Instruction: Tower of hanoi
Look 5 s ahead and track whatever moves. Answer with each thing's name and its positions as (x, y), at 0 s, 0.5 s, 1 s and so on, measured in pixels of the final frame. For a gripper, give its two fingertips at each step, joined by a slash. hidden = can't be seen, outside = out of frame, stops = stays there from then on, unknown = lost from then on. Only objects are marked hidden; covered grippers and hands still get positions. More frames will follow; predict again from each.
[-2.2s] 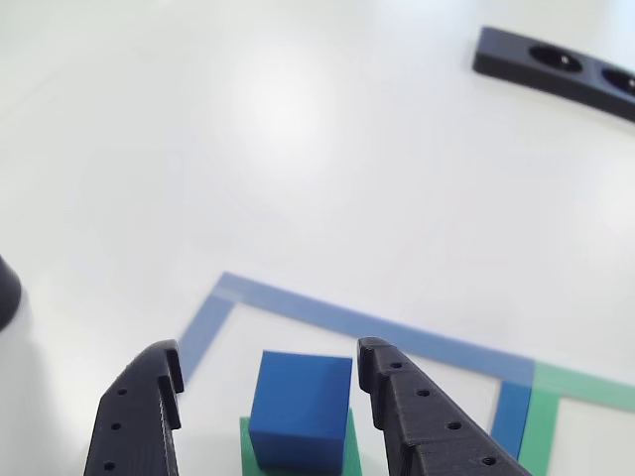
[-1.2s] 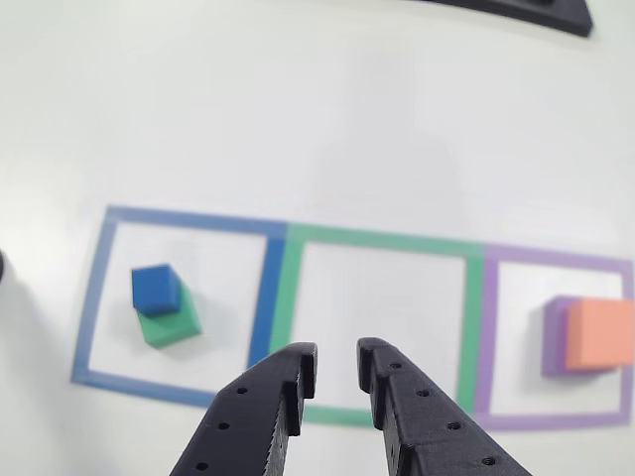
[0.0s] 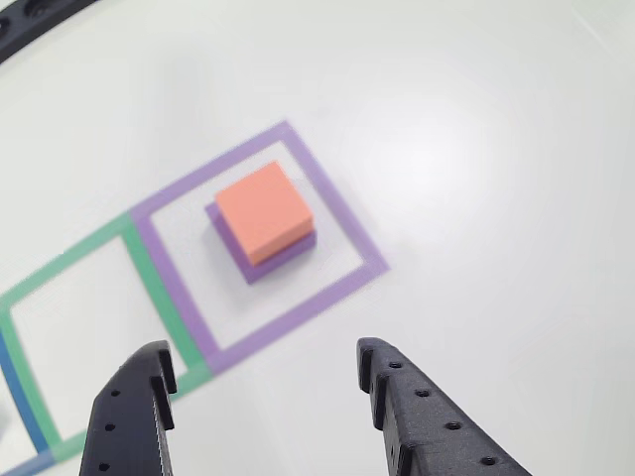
salmon orange block: (264, 213) (207, 285) (168, 335) (145, 348) (145, 354) (161, 363) (206, 397) (229, 393) (252, 389) (270, 365) (271, 361)
black robot gripper: (163, 343)/(363, 341) (48, 366)/(363, 341) (1, 378)/(363, 341) (0, 380)/(363, 341) (0, 379)/(363, 341) (0, 377)/(363, 341) (10, 373)/(363, 341) (67, 361)/(363, 341) (124, 349)/(363, 341) (166, 343)/(366, 341) (170, 343)/(368, 341)

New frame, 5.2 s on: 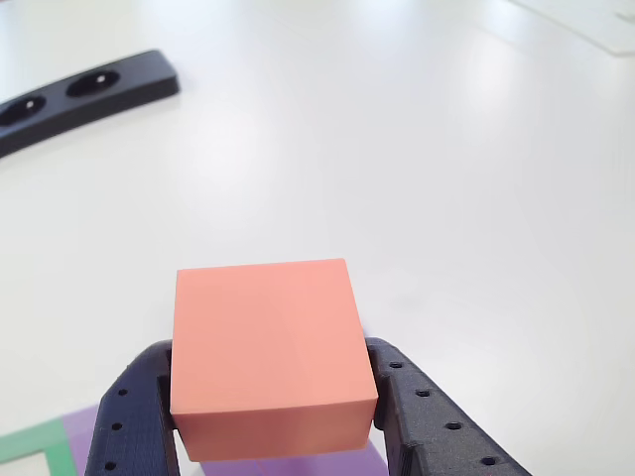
small blue cube: hidden hidden (2, 367) (9, 312) (15, 257) hidden hidden hidden hidden hidden hidden
salmon orange block: (272, 360) (272, 360) (272, 360) (272, 360) (272, 360) (272, 360) (272, 360) (272, 360) (272, 360) (266, 381) (269, 444)
green block: hidden hidden (15, 379) (26, 329) (37, 279) (0, 342) hidden hidden hidden hidden hidden
black robot gripper: (172, 343)/(369, 341) (172, 343)/(369, 341) (172, 343)/(369, 341) (172, 343)/(369, 341) (172, 343)/(369, 341) (172, 343)/(369, 341) (172, 343)/(369, 341) (172, 343)/(369, 341) (172, 343)/(369, 341) (147, 345)/(364, 341) (152, 344)/(363, 341)

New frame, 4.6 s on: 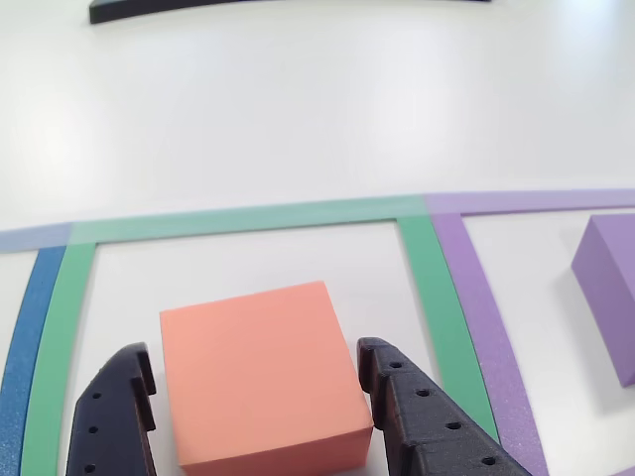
small blue cube: hidden hidden hidden (118, 203) (204, 158) (194, 168) (189, 277) (198, 335) (225, 367) (250, 374) (265, 372)
salmon orange block: (265, 387) (270, 458) (316, 348) (364, 254) (419, 234) (455, 266) (520, 404) (572, 464) (624, 474) hidden hidden
green block: hidden hidden hidden (134, 233) (210, 188) (202, 205) (199, 326) (209, 392) (235, 432) (258, 445) (273, 446)
black robot gripper: (141, 345)/(363, 341) (155, 344)/(363, 341) (242, 345)/(363, 341) (312, 345)/(363, 341) (286, 345)/(363, 341) (163, 345)/(363, 341) (54, 361)/(363, 341) (54, 361)/(363, 341) (54, 361)/(363, 341) (54, 361)/(363, 341) (70, 357)/(363, 341)

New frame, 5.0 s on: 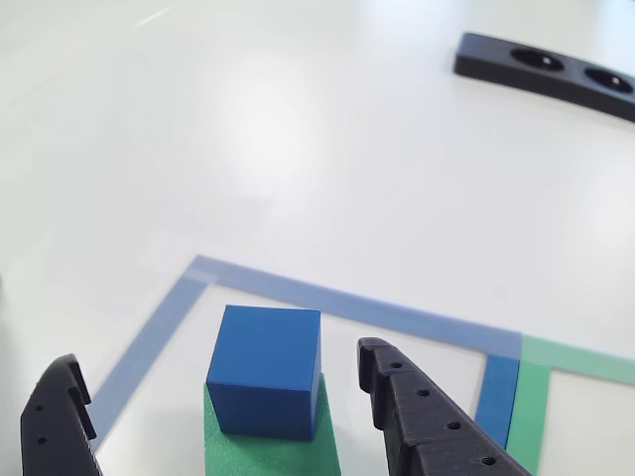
small blue cube: (265, 372) (288, 371) (291, 375) (310, 378) stops
salmon orange block: hidden hidden hidden hidden hidden hidden (353, 343) (234, 268) (147, 350) (64, 428) (10, 474)
green block: (273, 446) (294, 445) (296, 449) (315, 459) (313, 471) (201, 474) (140, 325) (65, 297) hidden hidden hidden
black robot gripper: (70, 357)/(363, 341) (108, 349)/(363, 341) (177, 343)/(363, 341) (255, 342)/(364, 341) stops

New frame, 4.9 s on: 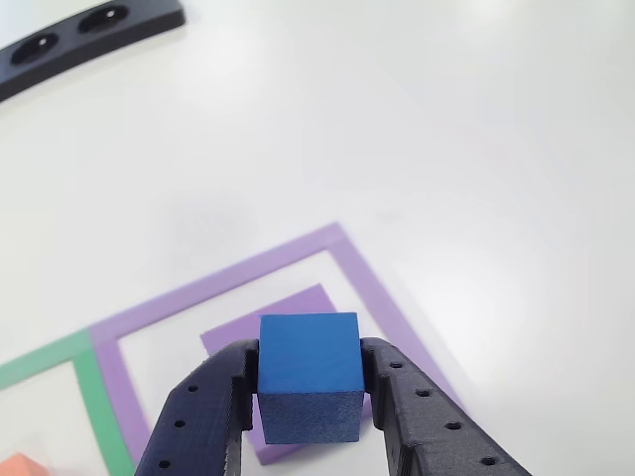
small blue cube: (310, 378) (310, 378) (310, 378) (310, 378) (308, 381) (307, 380) (390, 255) (509, 195) (582, 184) hidden hidden
salmon orange block: (10, 474) hidden hidden hidden hidden hidden (114, 391) (279, 246) (381, 191) (436, 291) (495, 399)
green block: hidden hidden hidden hidden hidden hidden hidden (139, 179) (180, 171) (212, 245) (219, 329)
black robot gripper: (255, 342)/(364, 341) (255, 342)/(364, 341) (255, 342)/(364, 341) (255, 342)/(364, 341) (245, 342)/(363, 341) (132, 347)/(363, 341) (303, 344)/(363, 341) (309, 345)/(363, 341) (300, 344)/(363, 341) (177, 351)/(363, 341) (59, 360)/(363, 341)

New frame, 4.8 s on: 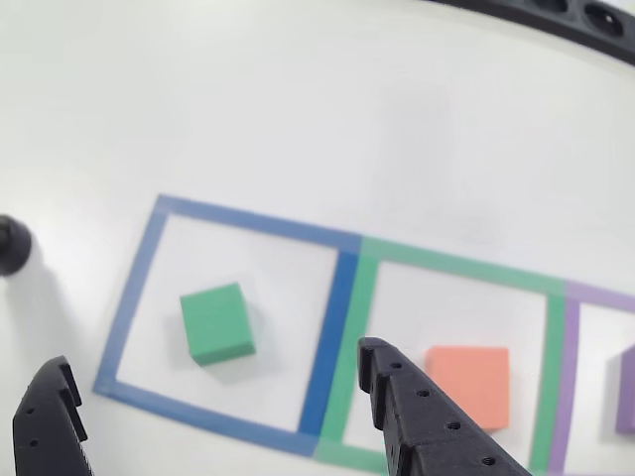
salmon orange block: (467, 389) (536, 414) (604, 439) (633, 465) hidden hidden hidden hidden hidden hidden (344, 274)
green block: (217, 324) (222, 335) (226, 346) (240, 354) (252, 367) (264, 372) (279, 371) (291, 370) stops
black robot gripper: (62, 359)/(363, 341) (55, 361)/(363, 341) (48, 362)/(363, 341) (46, 363)/(363, 341) (46, 363)/(363, 341) (87, 357)/(364, 341) (156, 348)/(366, 341) (211, 341)/(368, 341) stops

